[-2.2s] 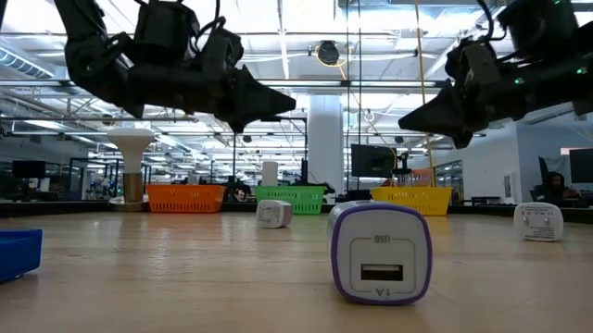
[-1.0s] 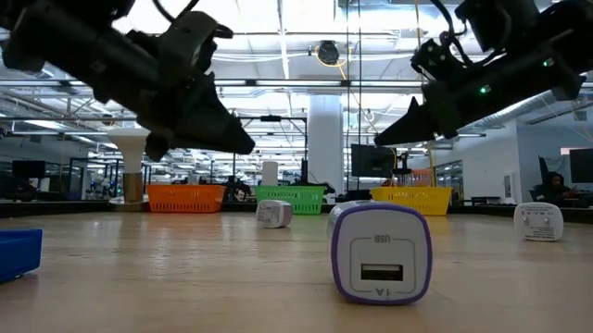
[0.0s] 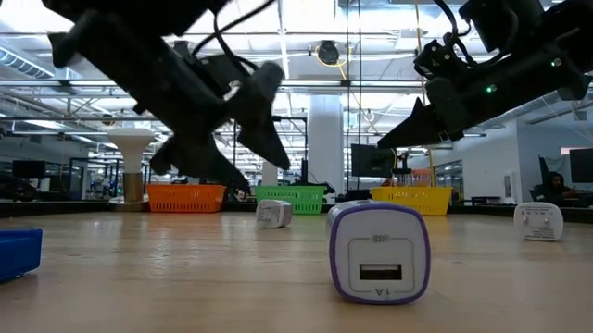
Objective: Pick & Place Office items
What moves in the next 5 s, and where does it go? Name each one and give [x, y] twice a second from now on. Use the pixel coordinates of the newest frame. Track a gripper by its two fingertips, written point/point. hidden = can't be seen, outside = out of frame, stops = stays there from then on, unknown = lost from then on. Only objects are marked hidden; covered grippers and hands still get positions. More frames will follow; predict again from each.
small purple and white USB charger: [274, 214] [281, 214] [289, 215] [289, 215] [296, 215] [260, 203] [236, 196] [232, 196] [228, 196] [228, 203] [228, 209]
robot's left gripper: [250, 183]/[287, 165] [264, 211]/[298, 207] [269, 218]/[289, 218] [268, 210]/[294, 219] [288, 217]/[302, 223] [233, 198]/[245, 195] [224, 200]/[238, 196] [218, 197]/[233, 193] [208, 203]/[225, 199] [199, 213]/[227, 207] [201, 181]/[221, 178]
robot's right gripper: [379, 146]/[379, 146] [380, 137]/[381, 137] [381, 126]/[381, 126] [385, 116]/[385, 116] [386, 112]/[386, 112] [387, 111]/[387, 111] [387, 109]/[387, 109] [386, 95]/[386, 96] [386, 85]/[386, 85] [388, 73]/[388, 73] [392, 76]/[392, 76]

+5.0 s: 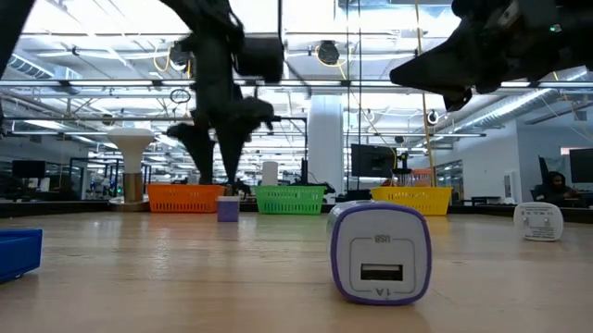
small purple and white USB charger: [228, 209] [228, 209] [228, 209] [228, 209] [228, 209] [244, 191] [265, 169] [289, 174] [287, 182] [284, 189] [282, 196]
robot's left gripper: [201, 181]/[221, 178] [194, 156]/[197, 154] [229, 149]/[235, 144] [223, 183]/[229, 185] [227, 201]/[229, 206] [229, 207]/[229, 208] [253, 179]/[260, 176] [288, 166]/[298, 163] [280, 180]/[291, 177] [279, 190]/[291, 188] [279, 192]/[290, 190]
robot's right gripper: [392, 76]/[392, 76] [403, 69]/[403, 70] [404, 72]/[404, 73] [404, 74]/[404, 74] [405, 75]/[405, 75] [416, 84]/[415, 84] [378, 93]/[378, 93] [365, 114]/[365, 114] [365, 115]/[365, 115] [364, 108]/[364, 109] [363, 103]/[363, 103]

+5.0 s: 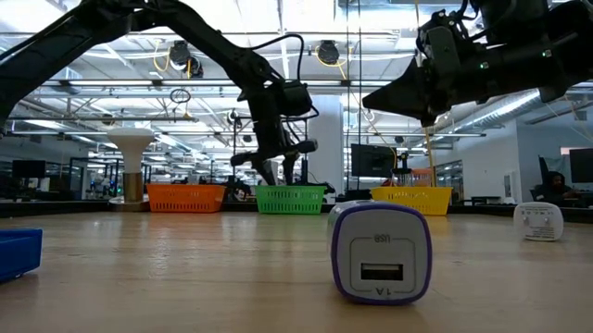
robot's left gripper: [279, 192]/[290, 190] [281, 199]/[293, 197] [277, 200]/[290, 199] [273, 200]/[291, 198] [278, 167]/[295, 167] [304, 190]/[304, 190] [312, 189]/[313, 189] [309, 177]/[309, 177] [300, 140]/[301, 140] [248, 127]/[249, 126] [232, 134]/[232, 133]
robot's right gripper: [363, 103]/[363, 103] [363, 103]/[363, 103] [363, 103]/[363, 103] [363, 103]/[363, 103] [363, 103]/[363, 103] [364, 107]/[364, 108] [364, 108]/[364, 108] [364, 108]/[364, 108] [367, 108]/[367, 108] [369, 107]/[369, 107] [375, 147]/[375, 147]

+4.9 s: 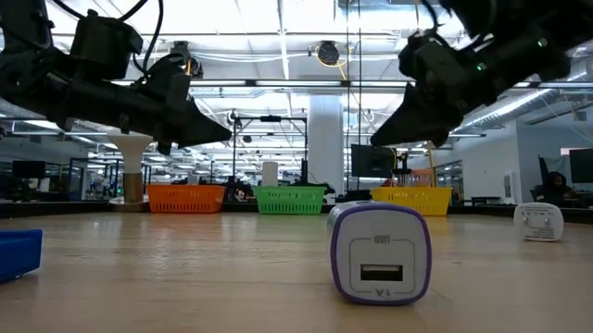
flat white rectangular device: hidden hidden hidden hidden hidden hidden hidden hidden hidden [278, 203] [266, 208]
robot's right gripper: [371, 142]/[371, 142] [419, 150]/[419, 150] [528, 149]/[528, 149] outside [481, 182]/[482, 182] [445, 181]/[425, 183] [441, 180]/[381, 173] [436, 249]/[361, 233] [377, 240]/[346, 237] [269, 200]/[274, 200] [255, 214]/[263, 215]

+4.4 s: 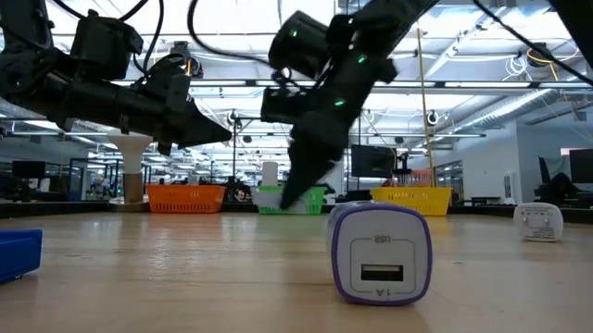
flat white rectangular device: [280, 202] [268, 207] [257, 211] [251, 214] [251, 214] [251, 214] [251, 214] [231, 199] [210, 184] [190, 169] [190, 183]
robot's left gripper: [232, 135]/[232, 134] [232, 135]/[232, 134] [234, 131]/[234, 130] [229, 106]/[229, 105] [236, 144]/[240, 140] [258, 182]/[264, 180] [256, 211]/[258, 215] [252, 214]/[255, 215] [221, 141]/[230, 138] [193, 171]/[205, 171] [187, 194]/[199, 194]
robot's right gripper: [283, 208]/[282, 207] [255, 214]/[263, 214] [252, 177]/[262, 179] [315, 162]/[316, 163] [330, 146]/[331, 146] [334, 155]/[334, 155] [334, 154]/[334, 154] [334, 154]/[334, 154] stops

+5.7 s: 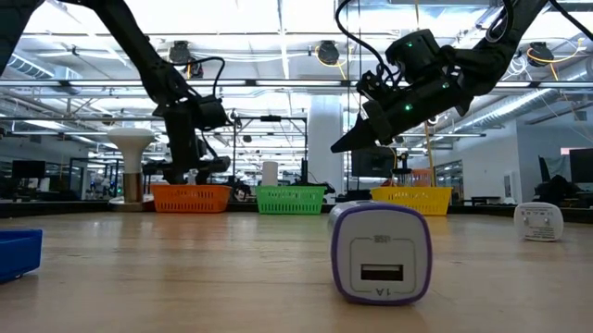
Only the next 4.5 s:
robot's left gripper: [190, 201]/[203, 201] [189, 190]/[208, 189] [223, 162]/[227, 161] [253, 136]/[253, 136] [246, 145]/[247, 144] [250, 137]/[250, 137] [260, 116]/[261, 116] [260, 116]/[261, 115] [261, 114]/[261, 113] [262, 111]/[262, 110]
robot's right gripper: [331, 149]/[331, 149] [330, 148]/[330, 148] [330, 148]/[330, 148] [330, 147]/[330, 147] [341, 168]/[341, 168] [360, 176]/[360, 176] [418, 107]/[418, 107] [540, 23]/[541, 24] outside outside

